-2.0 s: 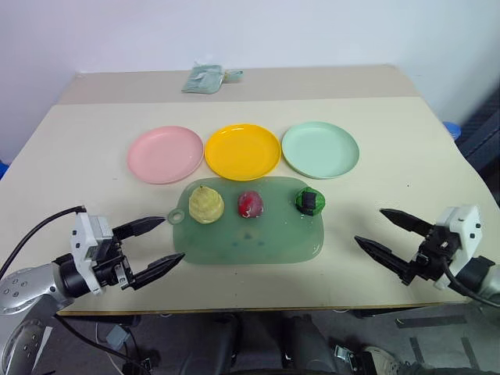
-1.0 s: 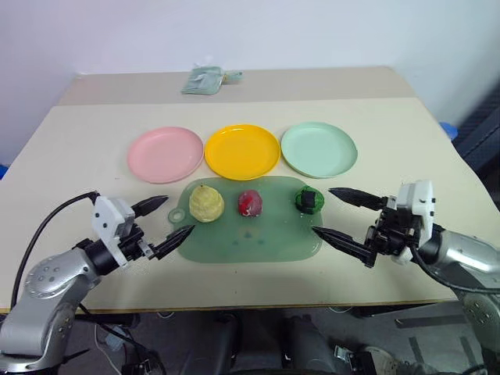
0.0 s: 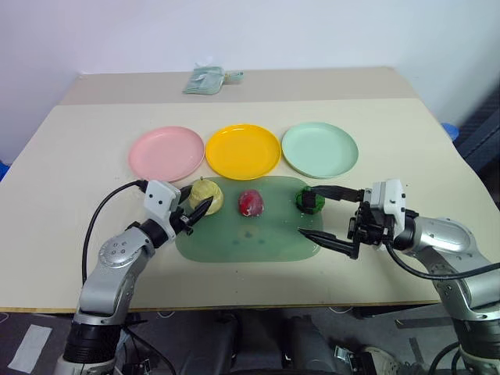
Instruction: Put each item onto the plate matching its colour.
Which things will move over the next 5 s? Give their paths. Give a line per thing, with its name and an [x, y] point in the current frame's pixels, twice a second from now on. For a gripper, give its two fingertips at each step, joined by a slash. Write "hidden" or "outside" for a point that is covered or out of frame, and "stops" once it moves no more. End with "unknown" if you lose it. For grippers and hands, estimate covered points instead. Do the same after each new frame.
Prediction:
yellow pear: [206, 197] [193, 172] [179, 148] [198, 130] [238, 141] [234, 147] stops
reddish-purple fruit: [250, 204] [252, 203] [254, 203] [255, 202] [255, 202] [248, 203] [249, 203] [250, 202] [250, 202] [250, 202] [199, 172]
left gripper: [194, 185]/[213, 196] [180, 163]/[200, 170] [167, 141]/[186, 143] [185, 125]/[206, 125] [230, 132]/[251, 140] [235, 134]/[259, 148] [241, 155]/[264, 173] [248, 176]/[268, 198] [250, 184]/[270, 208] [248, 183]/[270, 205] [195, 158]/[215, 168]
right gripper: [309, 189]/[298, 229] [308, 183]/[295, 221] [307, 176]/[292, 213] [307, 172]/[289, 208] [309, 173]/[289, 209] [313, 175]/[292, 209] [313, 178]/[293, 211] [313, 180]/[293, 214] [321, 187]/[300, 221] [335, 192]/[314, 227] [330, 186]/[309, 220]

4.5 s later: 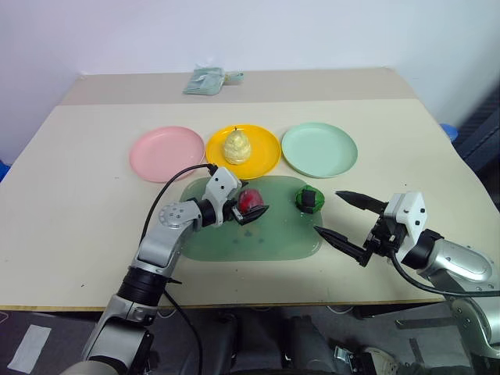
reddish-purple fruit: [250, 202] [199, 172] [149, 142] [162, 151] [183, 139] stops
green toy watermelon with black patch: [309, 200] [310, 200] [312, 200] [314, 201] [309, 199] [309, 199] [307, 199] [306, 201] [308, 200] [305, 195] [302, 189]
left gripper: [248, 183]/[270, 205] [195, 158]/[215, 168] [142, 133]/[161, 131] [150, 149]/[171, 143] [181, 177]/[203, 195] [196, 214]/[203, 253] [202, 219]/[209, 261] [200, 214]/[212, 254] [205, 216]/[216, 255] [203, 213]/[216, 251] [201, 210]/[216, 247]
right gripper: [335, 192]/[314, 227] [330, 186]/[309, 220] [324, 180]/[303, 214] [316, 180]/[296, 213] [305, 184]/[285, 214] [300, 181]/[282, 208] [298, 182]/[284, 201] [296, 187]/[293, 193] [303, 173]/[284, 198] [305, 176]/[284, 195] [306, 178]/[284, 193]

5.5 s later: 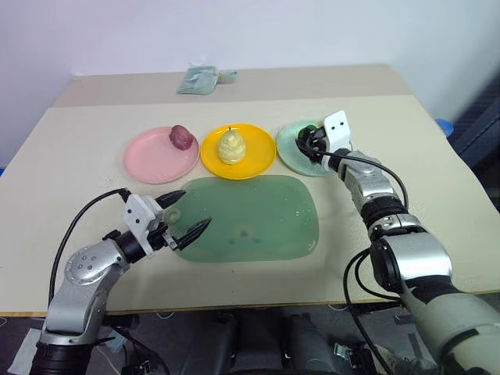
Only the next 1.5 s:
green toy watermelon with black patch: [310, 138] [307, 149] [309, 150] [312, 151]
left gripper: [186, 191]/[212, 218] [183, 191]/[211, 216] [165, 196]/[193, 220] [157, 199]/[185, 223]
right gripper: [310, 130]/[296, 140] [315, 131]/[295, 141] [348, 161]/[323, 181] [372, 187]/[343, 206]

